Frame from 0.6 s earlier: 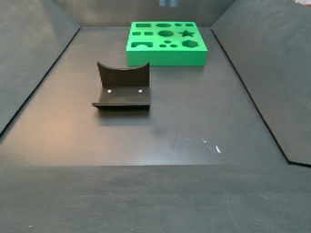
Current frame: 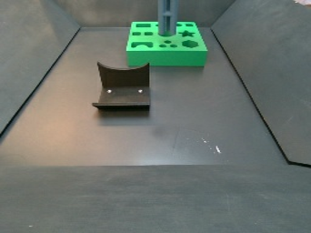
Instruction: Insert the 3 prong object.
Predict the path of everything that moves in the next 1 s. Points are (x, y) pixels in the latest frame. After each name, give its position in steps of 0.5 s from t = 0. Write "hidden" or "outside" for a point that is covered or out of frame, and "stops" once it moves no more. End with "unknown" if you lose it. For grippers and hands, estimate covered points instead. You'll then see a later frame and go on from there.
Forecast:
blue-gray three-prong peg: (168, 12) (169, 18) (169, 22)

